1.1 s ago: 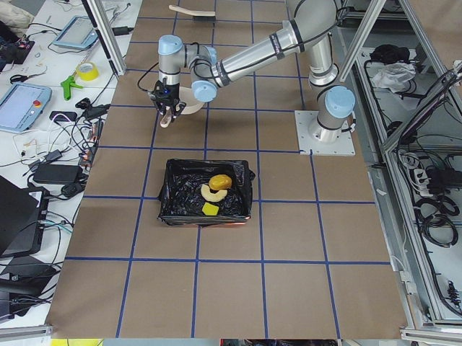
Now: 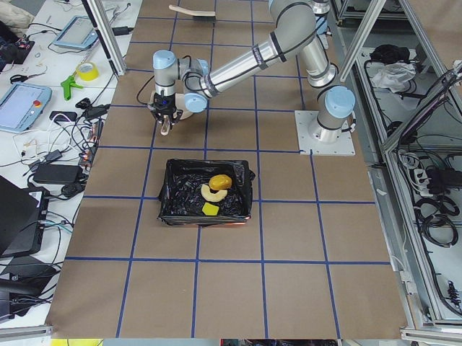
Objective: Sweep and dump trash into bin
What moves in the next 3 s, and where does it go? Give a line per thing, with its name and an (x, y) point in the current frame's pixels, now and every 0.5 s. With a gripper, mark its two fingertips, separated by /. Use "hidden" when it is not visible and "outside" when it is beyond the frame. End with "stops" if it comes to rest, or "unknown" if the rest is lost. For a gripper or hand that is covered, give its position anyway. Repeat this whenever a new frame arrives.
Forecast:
robot's left gripper: (171, 128)/(164, 127) (171, 129)/(165, 128) (172, 128)/(166, 128) (178, 125)/(163, 123) (177, 112)/(159, 104) (180, 94)/(168, 81) (193, 81)/(188, 67)

